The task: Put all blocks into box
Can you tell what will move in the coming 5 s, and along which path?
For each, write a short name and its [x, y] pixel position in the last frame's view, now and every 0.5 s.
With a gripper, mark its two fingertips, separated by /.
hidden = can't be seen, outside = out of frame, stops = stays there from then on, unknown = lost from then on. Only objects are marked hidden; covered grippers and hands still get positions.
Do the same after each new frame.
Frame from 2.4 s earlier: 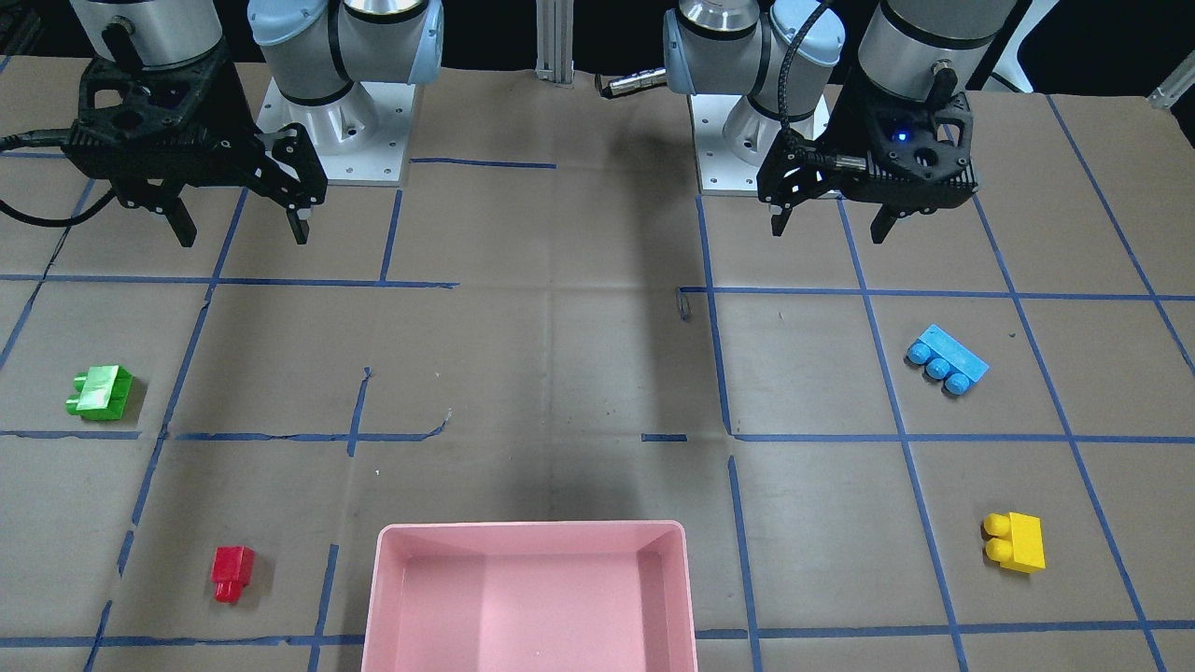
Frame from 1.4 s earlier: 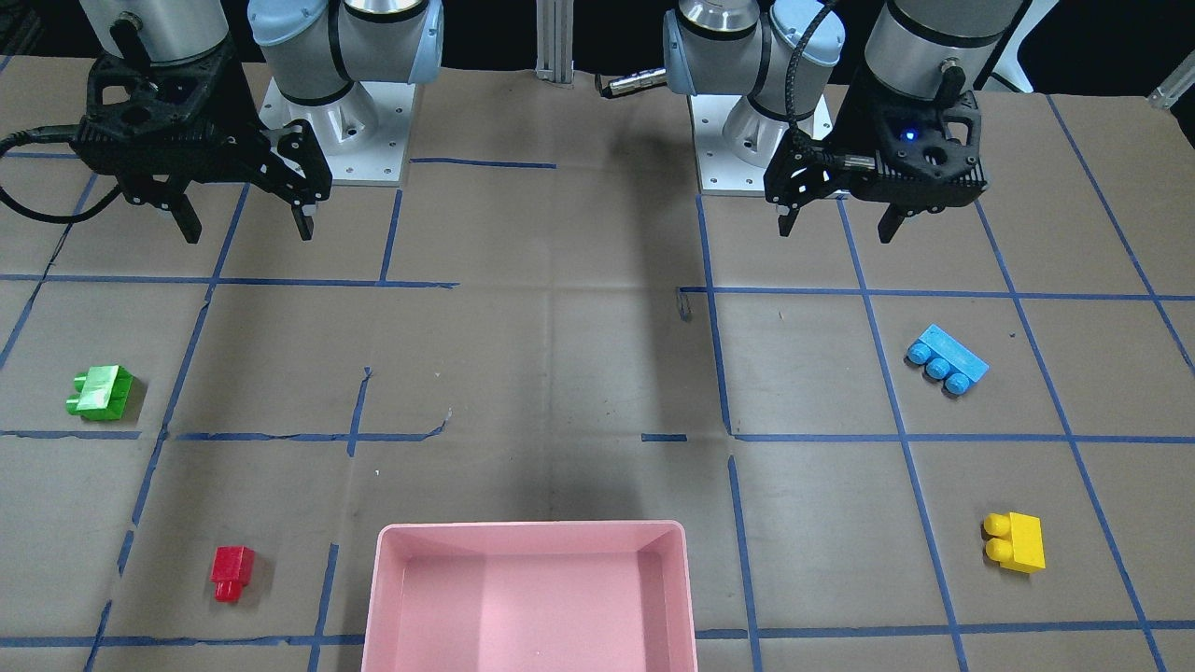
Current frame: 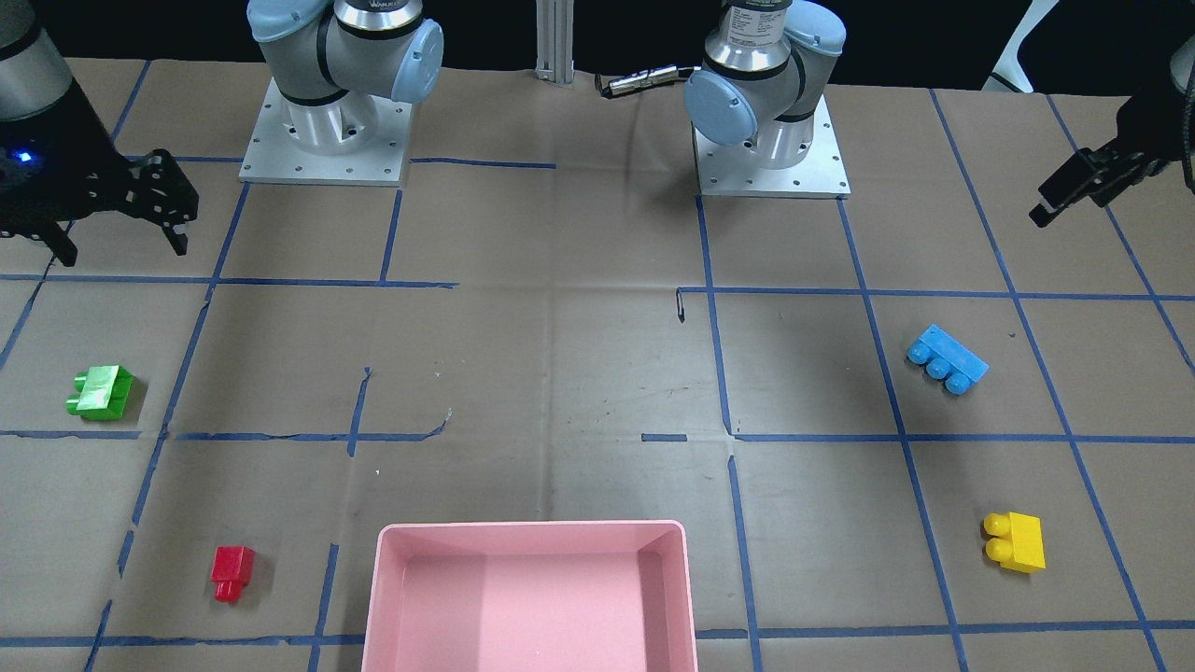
green block: [101, 392] [101, 392] [101, 392] [101, 392] [101, 392] [101, 392] [100, 394] [97, 395] [81, 390] [65, 386] [117, 411]
blue block: [947, 358] [947, 358] [947, 358] [947, 358] [947, 358] [947, 358] [948, 358] [952, 356] [990, 355] [1027, 354] [1043, 357]
robot's left gripper: [1090, 203]/[1034, 223] [1048, 197]/[1011, 233] [1037, 254]/[1002, 289] [1005, 315]/[971, 346] [985, 340]/[954, 370] [977, 347]/[946, 377] [972, 350]/[943, 378] [968, 353]/[942, 378] [966, 357]/[944, 377] [1002, 362]/[978, 382] [1114, 348]/[1084, 369]
robot's right gripper: [180, 251]/[76, 260] [80, 252]/outside [106, 273]/[25, 279] [126, 304]/[50, 305] [111, 346]/[35, 346] [109, 372]/[36, 372] [118, 383]/[46, 383] [128, 388]/[58, 389] [125, 395]/[77, 397] [93, 389]/[44, 391] [129, 397]/[71, 409]

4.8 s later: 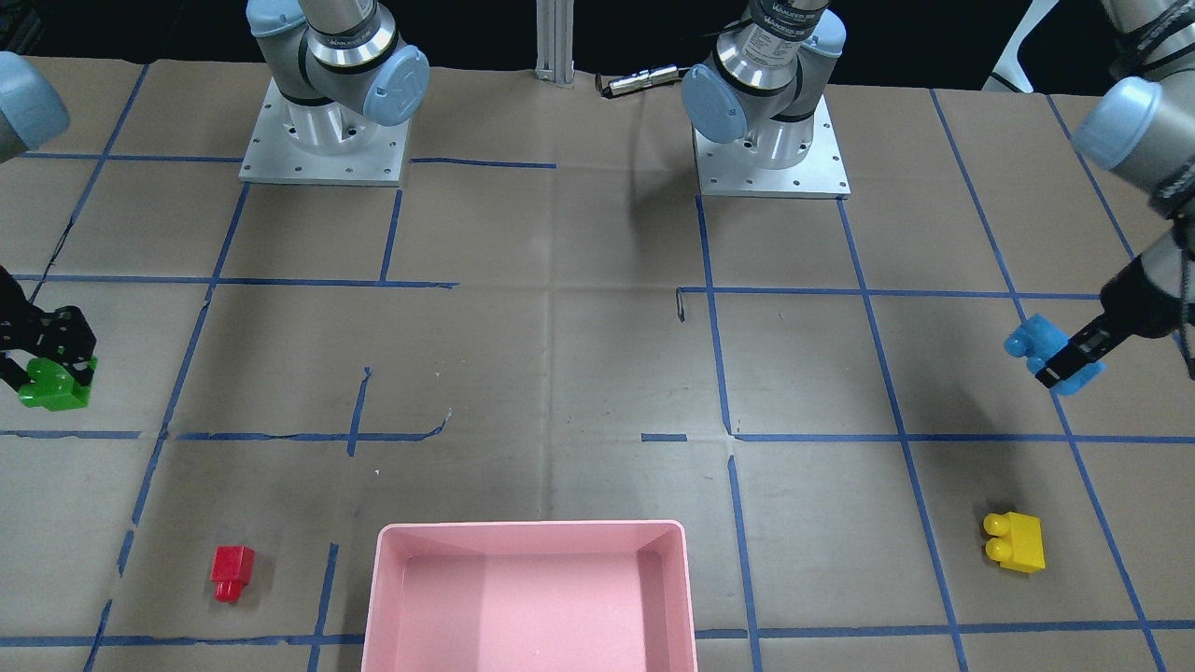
green block: [54, 383] [235, 464] [415, 545] [555, 607] [566, 608] [577, 608] [583, 609] hidden [583, 603] stops
blue block: [1051, 353] [1027, 364] [1002, 374] [954, 399] [829, 467] [703, 536] [620, 592] [582, 634] [562, 660] stops
red block: [232, 571] [232, 571] [232, 571] [232, 571] [232, 571] [232, 571] [232, 571] [232, 571] [232, 571] [231, 571] [209, 559]
robot's left gripper: [1070, 359]/[1043, 380] [1161, 327]/[1126, 347] [1096, 354]/[1046, 364] [976, 423]/[918, 422] [886, 490]/[824, 488] [746, 556]/[681, 560] [625, 597]/[565, 603] [606, 621]/[537, 626] [700, 603]/[602, 617] [955, 530]/[859, 548] [1138, 471]/[1046, 471]
robot's right gripper: [92, 384]/[37, 390] [282, 427]/[225, 455] [505, 524]/[459, 570] [576, 584]/[532, 640] [560, 578]/[493, 656] [371, 551]/[274, 608] [238, 557]/[133, 578] [250, 565]/[160, 572] [270, 562]/[187, 568] [264, 563]/[195, 567] [245, 564]/[215, 566]

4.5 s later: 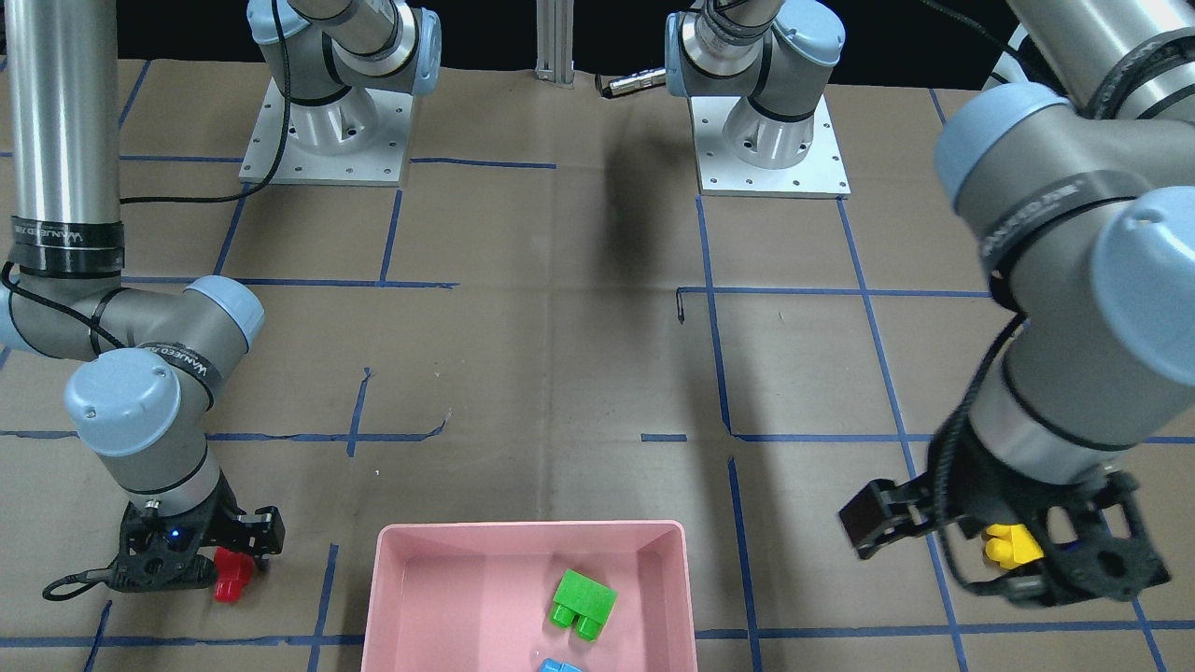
red block: [232, 571] [210, 559] [188, 548] [311, 584] [445, 625] [498, 636] [476, 620] [454, 605] stops
yellow block: [1014, 541] [1014, 541] [1014, 541] [1014, 541] [1014, 541] [1016, 543] [1021, 546] [1026, 550] [987, 552] [934, 554] [881, 556]
robot's left gripper: [947, 533]/[851, 551] [1133, 472]/[1041, 473] [1191, 480]/[1102, 460] [1126, 519]/[1051, 498] [1064, 533]/[996, 513] [1047, 537]/[982, 519] [1040, 551]/[982, 537] [1037, 555]/[993, 544] [1092, 553]/[1041, 542] [1107, 549]/[1051, 543] [905, 562]/[851, 573]
robot's right gripper: [265, 563]/[195, 567] [246, 565]/[215, 566] [221, 541]/[185, 545] [400, 576]/[360, 590] [519, 640]/[485, 658] [536, 629]/[464, 667] [537, 605]/[442, 653] [488, 458]/[386, 500] [423, 264]/[320, 283] [372, 218]/[282, 216] [359, 224]/[269, 220]

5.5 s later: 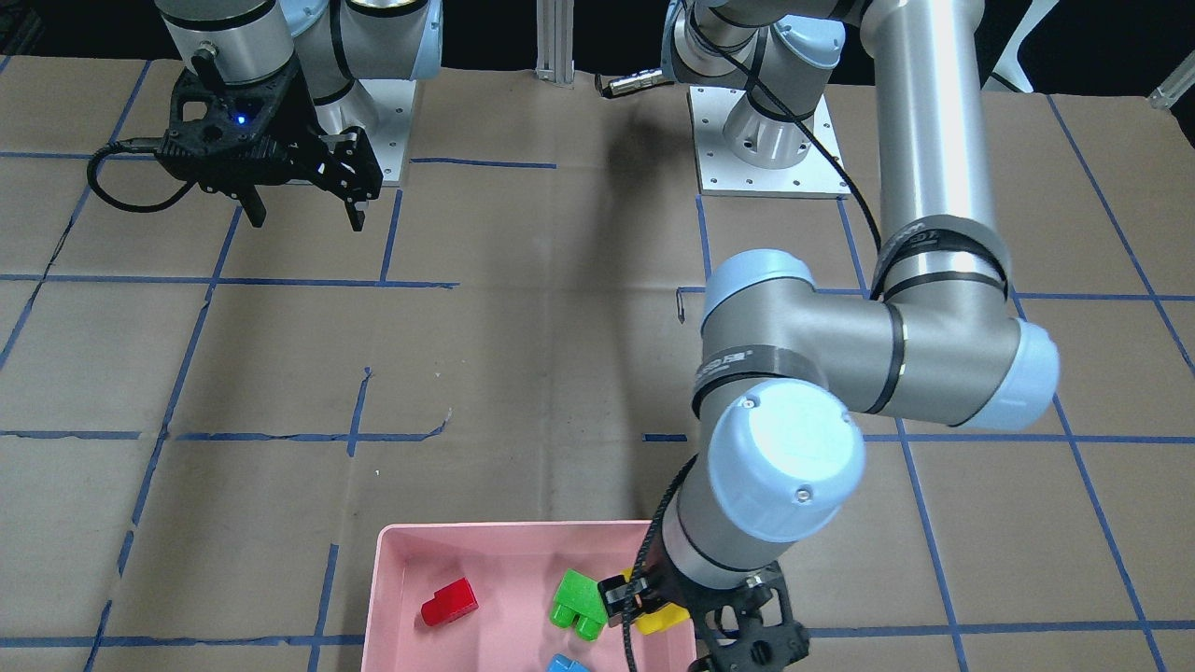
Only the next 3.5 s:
yellow block: [654, 601] [647, 624] [641, 646] stops
robot's left gripper: [690, 589]/[637, 610] [654, 617]/[595, 642] [687, 579]/[603, 608] [812, 432]/[718, 438] [845, 294]/[753, 286] [858, 256]/[767, 246] [877, 265]/[787, 259] [865, 265]/[775, 258]

